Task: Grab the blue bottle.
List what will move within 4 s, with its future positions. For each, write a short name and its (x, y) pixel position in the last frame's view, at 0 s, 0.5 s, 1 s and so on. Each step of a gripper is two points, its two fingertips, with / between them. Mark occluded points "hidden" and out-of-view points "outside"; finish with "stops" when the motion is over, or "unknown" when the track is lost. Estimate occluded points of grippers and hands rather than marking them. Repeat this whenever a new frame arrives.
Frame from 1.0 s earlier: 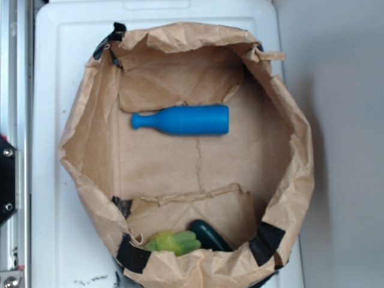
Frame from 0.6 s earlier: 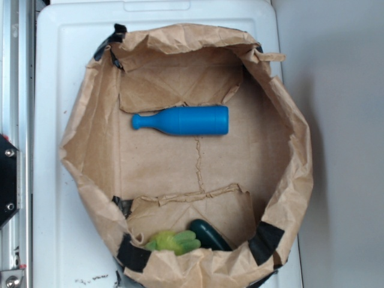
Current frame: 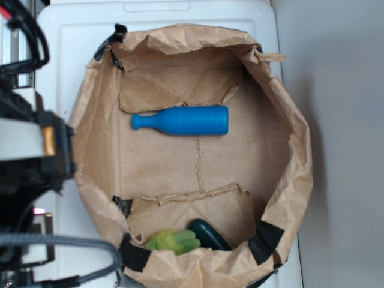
blue plastic bottle: (182, 121) (182, 121) (182, 121) (182, 121) (182, 121) (182, 121) (182, 123) (182, 127) (182, 132)
black robot gripper: (51, 117)/(51, 180) (56, 109)/(54, 177) (117, 82)/(110, 147) (165, 70)/(159, 133) (181, 75)/(177, 138) (193, 84)/(189, 145) (197, 93)/(196, 144) (199, 103)/(203, 141) (205, 108)/(212, 143)

